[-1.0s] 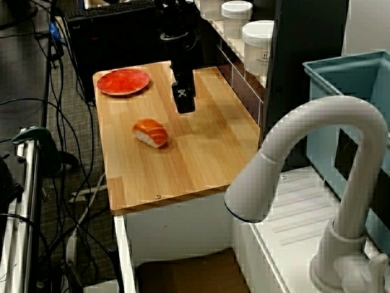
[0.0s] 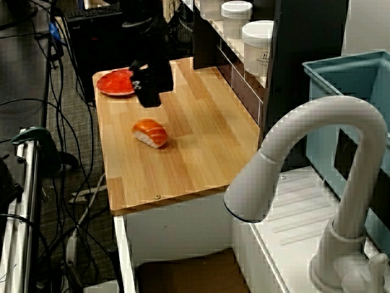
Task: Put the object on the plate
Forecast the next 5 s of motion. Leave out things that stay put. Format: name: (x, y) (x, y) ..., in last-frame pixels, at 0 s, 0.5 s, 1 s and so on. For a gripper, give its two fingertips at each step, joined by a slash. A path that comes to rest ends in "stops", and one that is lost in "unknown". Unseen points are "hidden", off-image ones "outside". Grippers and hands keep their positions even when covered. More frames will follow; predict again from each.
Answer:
orange salmon sushi toy: (151, 133) (151, 133) (151, 133) (163, 102) (163, 63) (143, 45) (131, 44) (122, 56) (124, 62) (121, 75) (119, 81)
black robot gripper: (152, 106)/(166, 91) (145, 130)/(160, 113) (143, 147)/(158, 128) (155, 114)/(165, 98) (160, 78)/(163, 63) (142, 57)/(143, 44) (131, 55)/(132, 43) (122, 65)/(123, 53) (123, 72)/(124, 59) (119, 83)/(122, 69) (121, 83)/(122, 68)

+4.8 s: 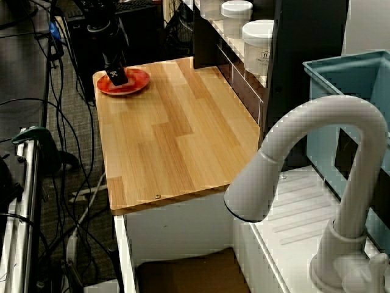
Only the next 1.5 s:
black robot gripper: (121, 84)/(122, 69) (121, 81)/(122, 65) (124, 75)/(124, 60) (123, 74)/(123, 59)

